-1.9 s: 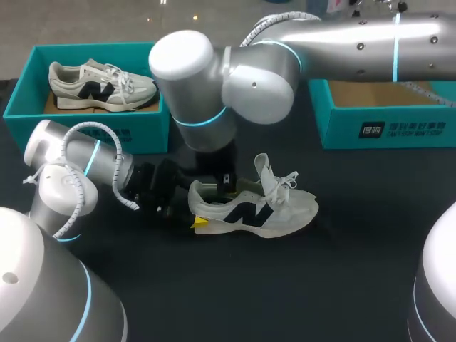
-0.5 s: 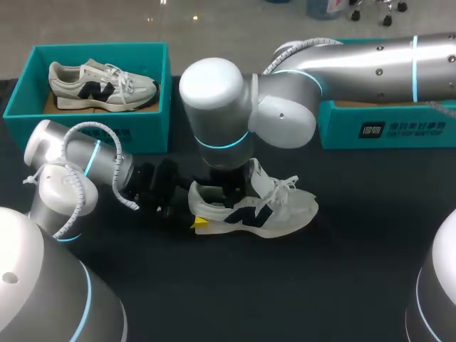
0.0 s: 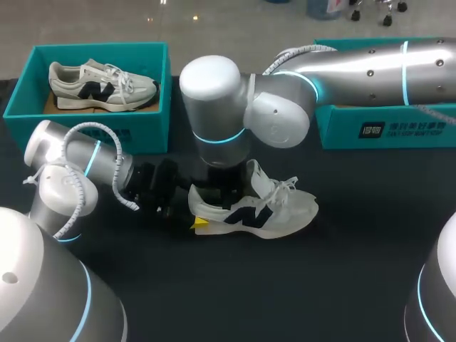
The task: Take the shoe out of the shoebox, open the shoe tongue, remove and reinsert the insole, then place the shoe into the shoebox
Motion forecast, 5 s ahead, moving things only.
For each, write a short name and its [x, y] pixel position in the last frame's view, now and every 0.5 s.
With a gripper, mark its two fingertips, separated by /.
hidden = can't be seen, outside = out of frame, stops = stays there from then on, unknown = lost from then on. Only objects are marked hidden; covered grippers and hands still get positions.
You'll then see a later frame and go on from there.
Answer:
black insole: hidden [254, 212] [256, 208] [255, 205] [249, 202] [241, 199] [238, 198] [237, 198] [237, 198] [235, 196] [230, 188]
robot's right gripper: [236, 215]/[238, 204] [239, 210]/[239, 209] [245, 204]/[245, 204] [247, 196]/[247, 196] [235, 187]/[235, 186] [224, 186]/[224, 186] [226, 188]/[224, 183] [230, 192]/[227, 186] [227, 192]/[225, 188] [224, 190]/[223, 190] [219, 176]/[219, 175]

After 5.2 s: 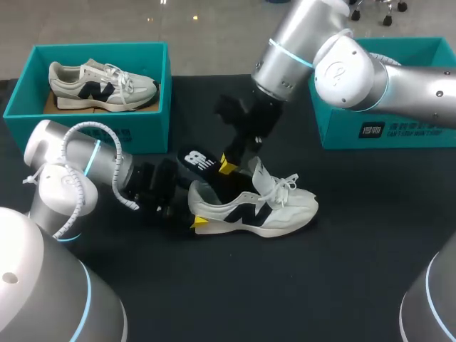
black insole: [229, 185] [226, 174] [224, 151] [220, 122] [220, 111] [221, 102] [224, 77] [245, 59] [263, 61] [268, 69] [273, 77]
robot's right gripper: [222, 173]/[222, 173] [224, 164]/[224, 164] [220, 141]/[220, 141] [212, 106]/[212, 106] [216, 100]/[217, 99] [214, 95]/[215, 95] [222, 63]/[222, 63] [244, 41]/[244, 40] [265, 46]/[265, 46] [270, 49]/[270, 49] [270, 53]/[270, 53]

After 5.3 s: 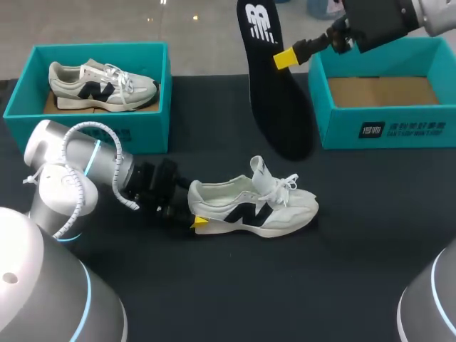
black insole: [276, 82] [289, 92] [302, 103] [308, 108] [308, 111] stops
robot's left gripper: [210, 200]/[206, 223] [210, 200]/[206, 223] [210, 200]/[206, 223] [210, 200]/[206, 223] [210, 200]/[206, 224] [208, 199]/[205, 227] [200, 197]/[197, 225] [194, 183]/[187, 210] stops
robot's right gripper: [277, 63]/[277, 63] [303, 64]/[303, 64] [315, 81]/[316, 81] [315, 91]/[316, 91] stops

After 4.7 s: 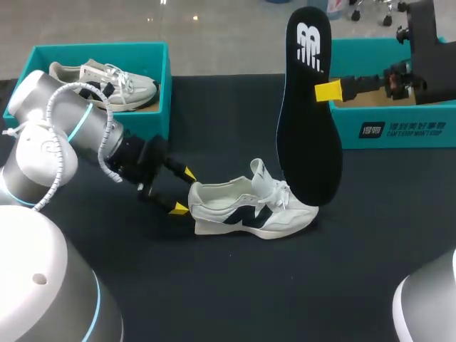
robot's left gripper: [192, 184]/[186, 212] [192, 182]/[187, 210] [194, 181]/[191, 207] [200, 176]/[199, 204] [201, 175]/[202, 203] [202, 175]/[202, 203] [202, 174]/[202, 202] [216, 165]/[215, 193] [239, 166]/[236, 193] [245, 177]/[244, 195] [241, 188]/[241, 190]

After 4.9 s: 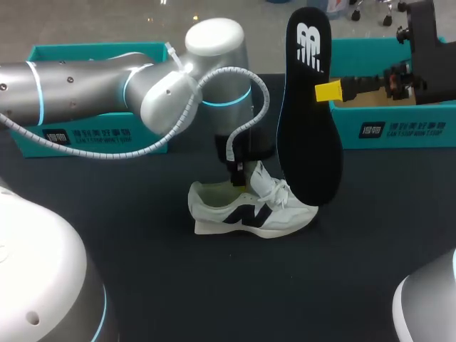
white sneaker: [253, 205] [250, 199] [247, 193] [243, 190] [236, 188] [240, 188] [249, 190] [254, 194] [256, 199] stops
robot's left gripper: [241, 188]/[241, 190] [241, 188]/[241, 189] [245, 178]/[245, 180] [240, 170]/[239, 170] [239, 170]/[237, 170] [247, 169]/[245, 168] [257, 173]/[255, 172] [262, 179]/[260, 179] [276, 179]/[262, 176] [290, 161]/[253, 156] [287, 134]/[249, 134]

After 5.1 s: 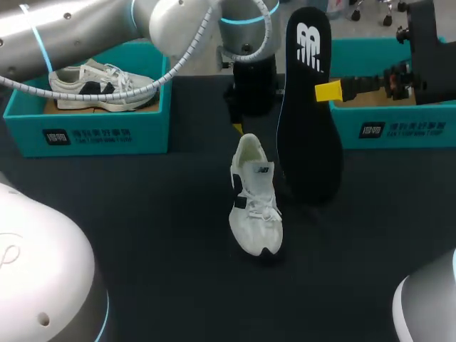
black insole: [309, 114] [311, 110] [321, 89] [331, 67] [324, 65] [318, 76] [294, 77] [271, 80] [260, 82] [258, 81] [256, 80]
robot's left gripper: [284, 131]/[246, 131] [283, 130]/[244, 132] [279, 113]/[243, 126] [277, 93]/[248, 113] [270, 82]/[249, 106] [254, 71]/[243, 95] [250, 66]/[246, 91] [252, 65]/[252, 89] [255, 71]/[255, 82] [257, 75]/[257, 77] [254, 75]/[254, 77]
robot's right gripper: [317, 94]/[317, 94] [317, 94]/[317, 94] [332, 68]/[332, 69] [343, 38]/[343, 38] [332, 34]/[332, 35] [323, 56]/[323, 57] [298, 51]/[298, 51] [273, 57]/[274, 58] [264, 60]/[265, 61] [262, 59]/[262, 60] [272, 45]/[280, 68]

